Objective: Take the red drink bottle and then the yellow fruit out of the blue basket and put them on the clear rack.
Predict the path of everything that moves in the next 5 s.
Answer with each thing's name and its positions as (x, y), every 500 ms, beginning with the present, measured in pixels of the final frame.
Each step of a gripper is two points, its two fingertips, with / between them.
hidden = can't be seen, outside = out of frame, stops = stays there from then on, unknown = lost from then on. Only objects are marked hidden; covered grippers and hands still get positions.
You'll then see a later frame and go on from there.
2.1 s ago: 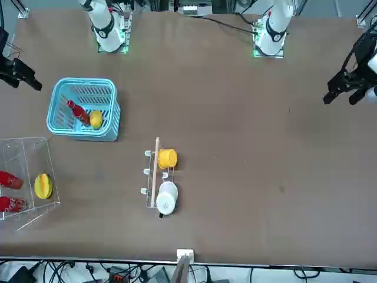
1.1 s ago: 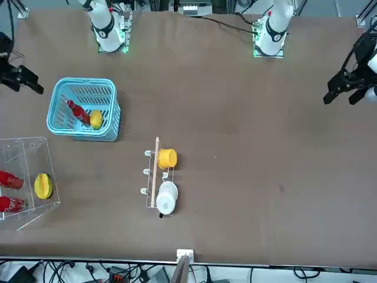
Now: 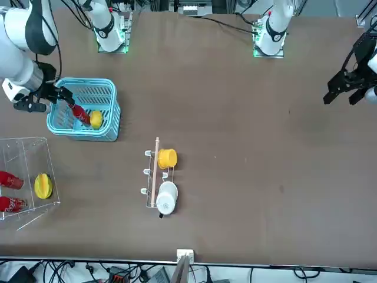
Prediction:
red drink bottle: (80, 113) (80, 113) (80, 113) (70, 112) (60, 111) (45, 112) (16, 120) (4, 129) (1, 138) (1, 143) (2, 144)
left gripper: (74, 103)/(55, 103) (77, 106)/(62, 105) (78, 107)/(67, 107) (66, 105)/(57, 104) (54, 102)/(46, 102) (36, 102)/(29, 101) (9, 107)/(3, 106) outside outside outside outside

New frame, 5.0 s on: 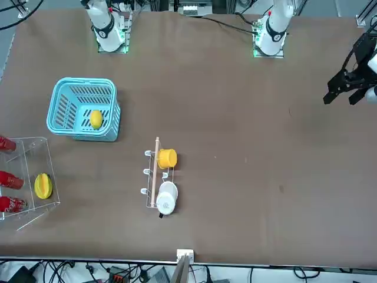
left gripper: outside outside outside outside outside outside outside outside (64, 101)/(44, 102) (70, 103)/(51, 104) (83, 107)/(65, 108)

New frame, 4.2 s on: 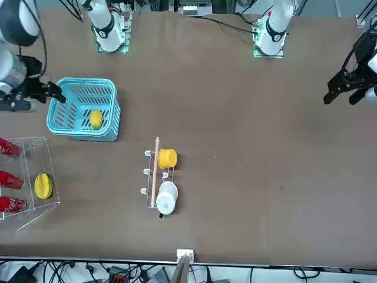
left gripper: (64, 101)/(44, 102) (76, 105)/(58, 106) (89, 109)/(72, 110) (97, 112)/(81, 113) (100, 114)/(86, 115) (102, 115)/(87, 117) (102, 116)/(88, 118) (103, 118)/(89, 119) (104, 119)/(90, 120) stops

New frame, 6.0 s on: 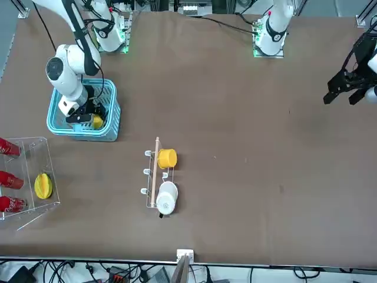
yellow lemon: (97, 120) (91, 117) (82, 114) (67, 108) (46, 117) (31, 126) (30, 138) (34, 145) (36, 149) (38, 152) (38, 153)
left gripper: (104, 119)/(91, 120) (98, 116)/(85, 118) (90, 112)/(76, 114) (76, 106)/(59, 108) (57, 114)/(39, 115) (41, 123)/(22, 125) (39, 134)/(21, 137) (42, 141)/(26, 144) (44, 145)/(29, 148) (46, 148)/(32, 152) (47, 149)/(32, 152)

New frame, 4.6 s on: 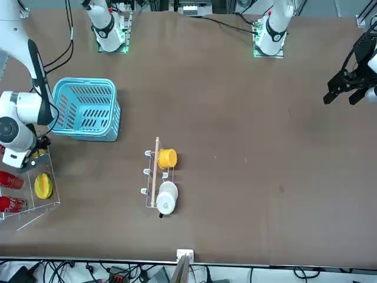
left gripper: (47, 149)/(32, 152) (47, 149)/(32, 152) (47, 148)/(31, 152) (48, 148)/(30, 153) (48, 147)/(30, 153) (46, 147)/(27, 152) (42, 146)/(22, 151) (36, 139)/(14, 143) (29, 119)/(5, 122) (29, 104)/(4, 106) (33, 95)/(9, 96)

